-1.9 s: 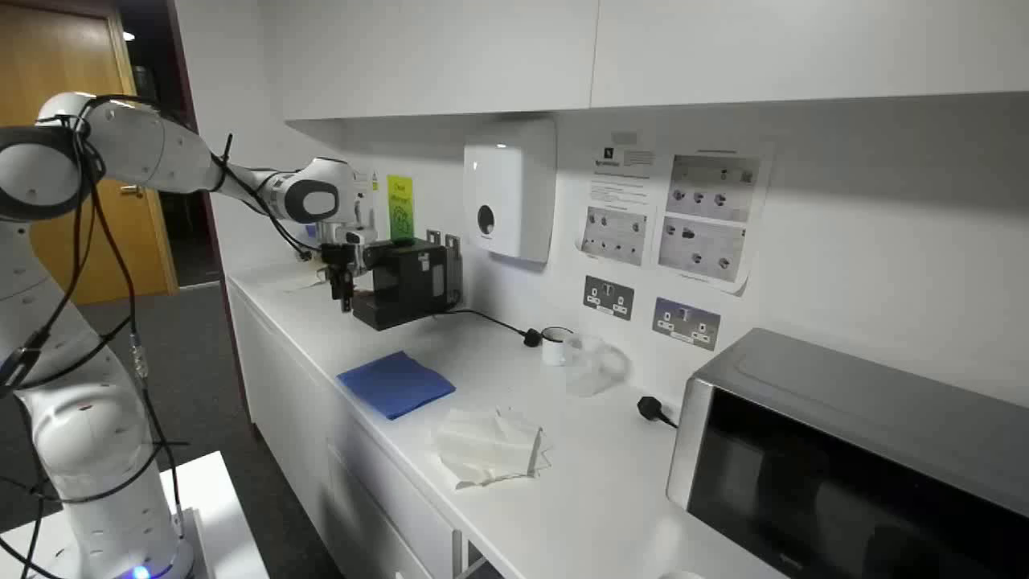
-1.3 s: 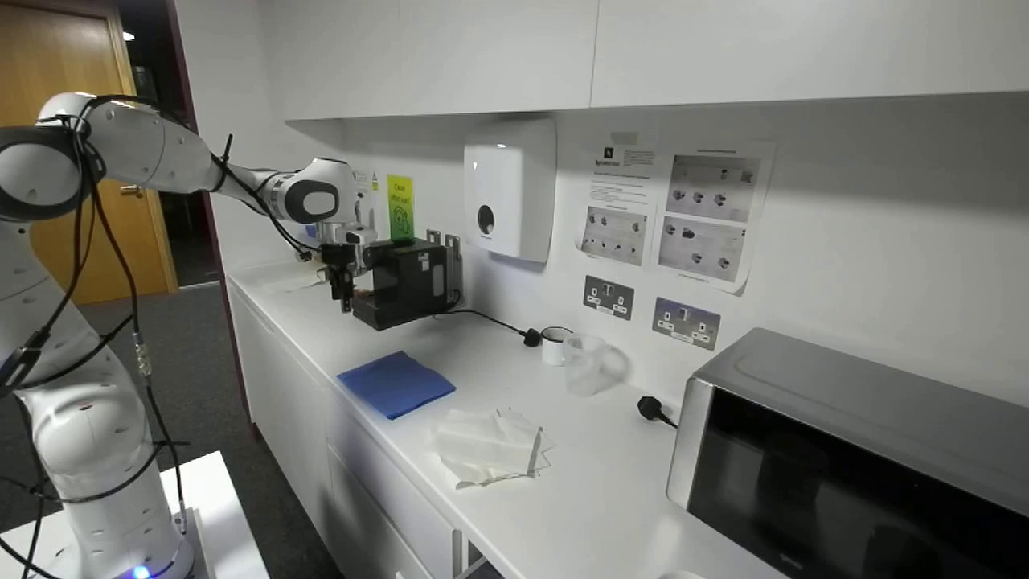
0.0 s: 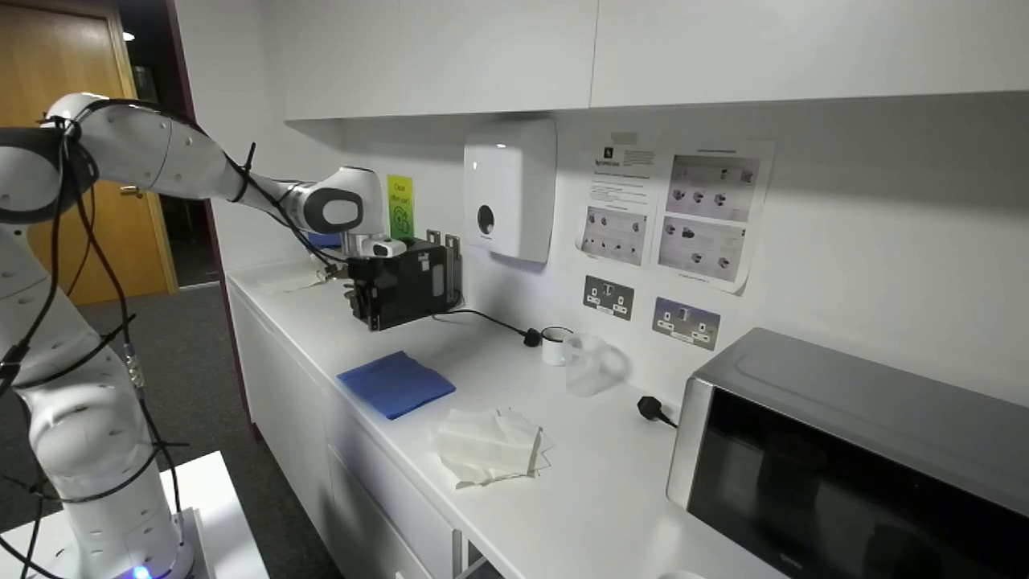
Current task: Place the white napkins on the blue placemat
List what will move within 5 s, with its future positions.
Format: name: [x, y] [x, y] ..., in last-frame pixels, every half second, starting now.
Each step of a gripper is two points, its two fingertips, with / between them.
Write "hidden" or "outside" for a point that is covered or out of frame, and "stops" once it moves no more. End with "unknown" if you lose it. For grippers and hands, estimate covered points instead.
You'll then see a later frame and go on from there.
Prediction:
gripper: [375, 332]/[365, 320] [387, 357]/[378, 343] [404, 382]/[393, 370] [412, 383]/[398, 374] [412, 383]/[398, 374] [422, 380]/[409, 373] [433, 379]/[420, 375] [438, 383]/[426, 379] [449, 394]/[436, 392] [456, 401]/[443, 397] [461, 402]/[447, 399]

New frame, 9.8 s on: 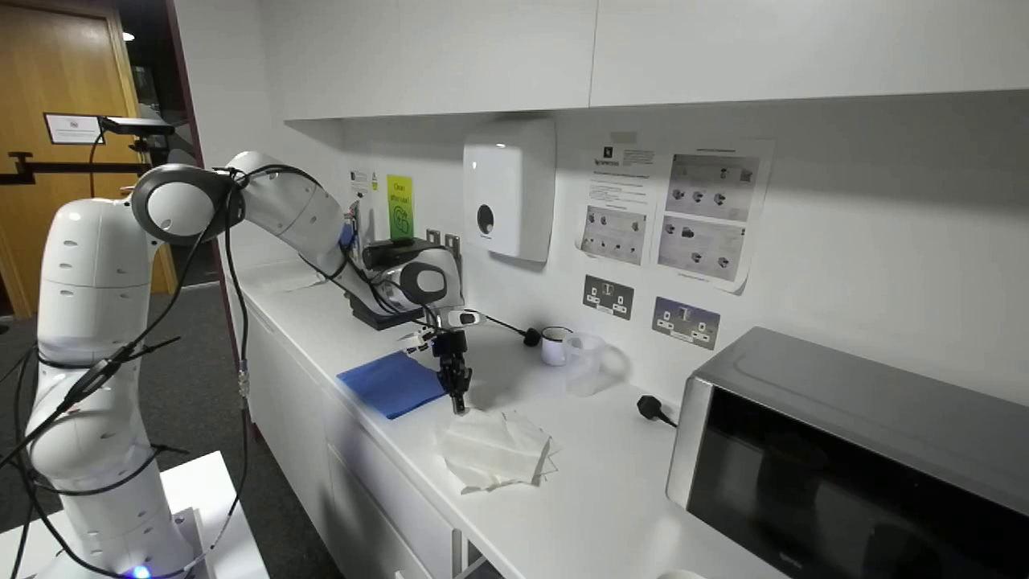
white paper napkin: [494, 449] [490, 440] [486, 430] [478, 419] [457, 397] [441, 379] [429, 367] [418, 355] [412, 357] stops
gripper: [460, 414]/[460, 414] [460, 404]/[460, 404] [459, 385]/[459, 385] [446, 376]/[446, 376] [423, 357]/[423, 357] [409, 344]/[409, 344] [397, 333]/[397, 333] [390, 321]/[390, 321] [388, 328]/[388, 328] [382, 332]/[382, 332] [379, 330]/[378, 330]

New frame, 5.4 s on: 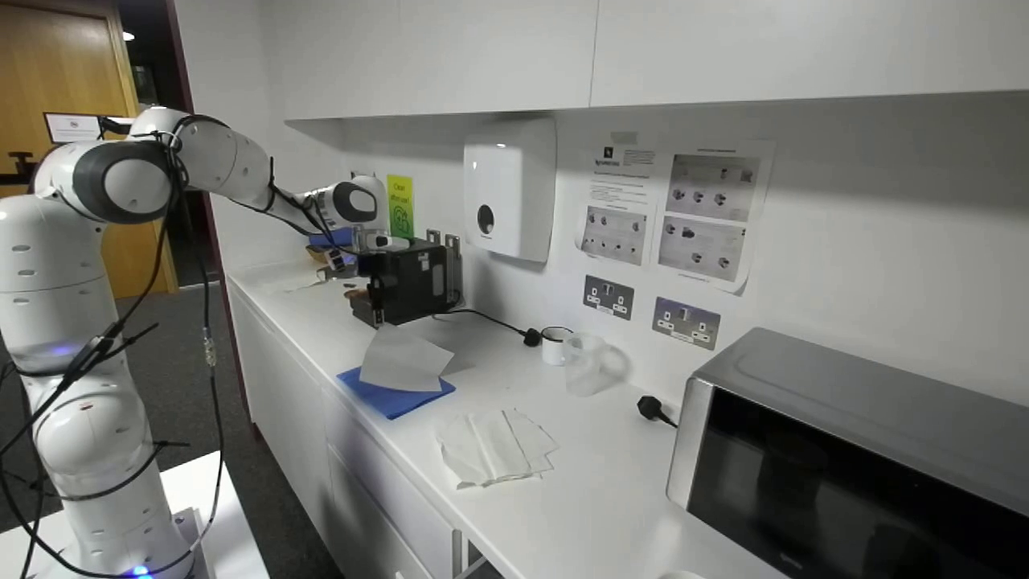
gripper: [380, 327]/[379, 328] [380, 321]/[378, 320] [368, 312]/[356, 305] [374, 312]/[359, 303] [397, 321]/[386, 309] [416, 346]/[408, 330] [425, 368]/[413, 355] [431, 380]/[412, 372] [439, 394]/[414, 388] [442, 403]/[415, 398] [448, 408]/[419, 405]

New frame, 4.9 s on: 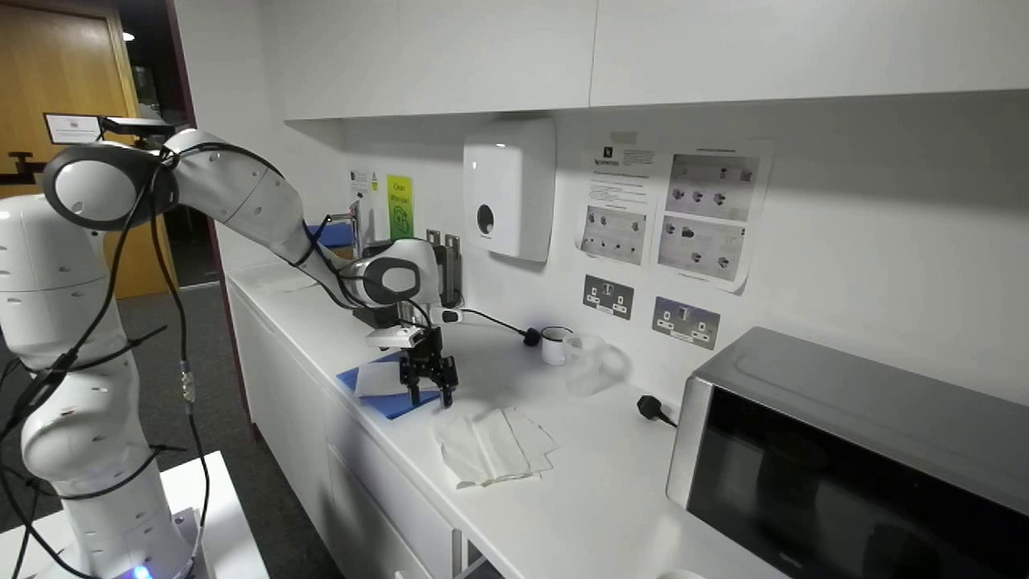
gripper: [446, 408]/[418, 405] [454, 408]/[425, 405] [453, 409]/[425, 405] [451, 411]/[423, 407] [454, 411]/[426, 409] [457, 414]/[428, 413] [456, 422]/[427, 421] [458, 423]/[428, 424] [456, 425]/[431, 426] [448, 429]/[441, 429] [446, 428]/[446, 428]

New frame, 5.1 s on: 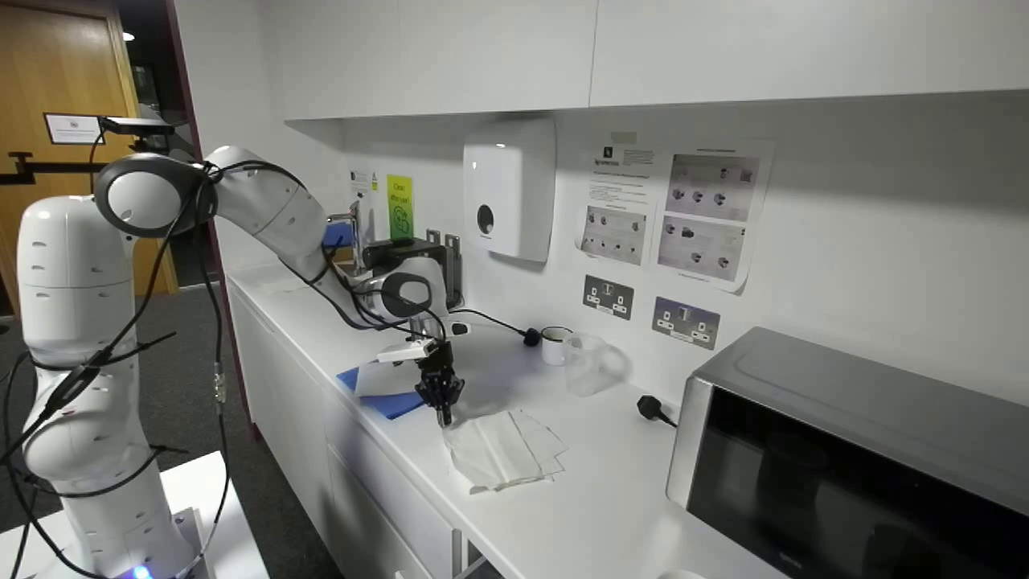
creased white paper napkin: [492, 452] [497, 453] [500, 450] [491, 441] [469, 421] [445, 402] [421, 383] [413, 367] [402, 360] stops
gripper: [447, 427]/[446, 427] [453, 421]/[452, 421] [459, 406]/[459, 406] [458, 386]/[458, 386] [449, 366]/[449, 366] [429, 344]/[429, 344] [410, 333]/[410, 333] [402, 318]/[402, 318] [392, 316]/[392, 316] stops

